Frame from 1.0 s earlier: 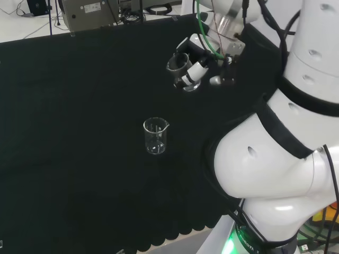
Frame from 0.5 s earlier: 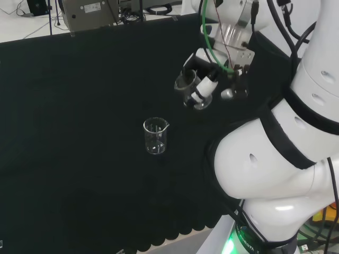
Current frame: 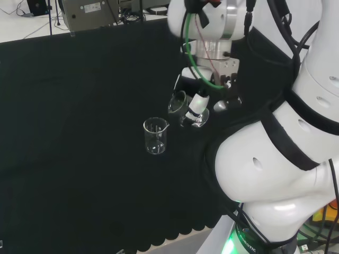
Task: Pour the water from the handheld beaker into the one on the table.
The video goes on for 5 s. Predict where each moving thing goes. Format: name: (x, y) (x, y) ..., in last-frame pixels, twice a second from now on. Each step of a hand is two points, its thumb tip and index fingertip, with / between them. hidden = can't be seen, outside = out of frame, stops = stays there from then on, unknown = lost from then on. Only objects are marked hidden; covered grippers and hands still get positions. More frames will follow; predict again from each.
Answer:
clear glass beaker: (189, 110) (184, 112) (176, 108) (170, 104) (175, 107) (180, 109) (180, 111) (176, 111) (173, 112) stops
white and black robot hand: (184, 124)/(175, 95) (181, 128)/(169, 101) (175, 122)/(160, 98) (170, 118)/(154, 95) (175, 120)/(159, 97) (180, 122)/(165, 100) (180, 124)/(165, 101) (177, 125)/(162, 103) (175, 126)/(160, 104) stops

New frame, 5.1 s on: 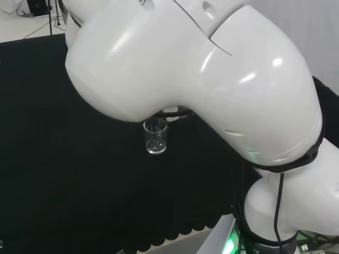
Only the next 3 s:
clear glass beaker: (173, 110) (172, 110) (171, 111) (171, 111) (174, 111) (178, 103) (180, 99)
white and black robot hand: (173, 124)/(160, 103) (172, 124)/(159, 104) (171, 125)/(159, 104) (169, 125)/(158, 104) (174, 124)/(160, 103) (176, 117)/(164, 93) (177, 113)/(166, 87)

